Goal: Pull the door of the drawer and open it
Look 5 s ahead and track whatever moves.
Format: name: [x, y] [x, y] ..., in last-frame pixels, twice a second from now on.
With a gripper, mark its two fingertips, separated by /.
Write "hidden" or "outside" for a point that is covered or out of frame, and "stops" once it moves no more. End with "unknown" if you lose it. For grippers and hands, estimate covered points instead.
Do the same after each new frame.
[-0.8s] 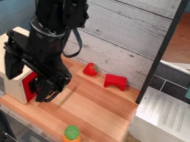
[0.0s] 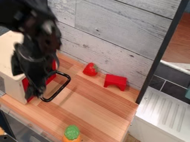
wooden drawer with red front and black handle: [27, 71] [27, 71] [27, 71] [27, 71] [27, 71] [29, 72] [37, 77] [48, 83] [56, 86] [59, 87] [61, 87]
black robot gripper: [15, 74]/[28, 99] [31, 80]/[46, 95] [44, 75]/[61, 89] [54, 80]/[72, 93] [58, 87]/[69, 96] [61, 92]/[68, 98] [70, 96]/[75, 101] [83, 102]/[88, 108] [91, 105]/[96, 110] [95, 103]/[101, 109] [92, 99]/[101, 109]

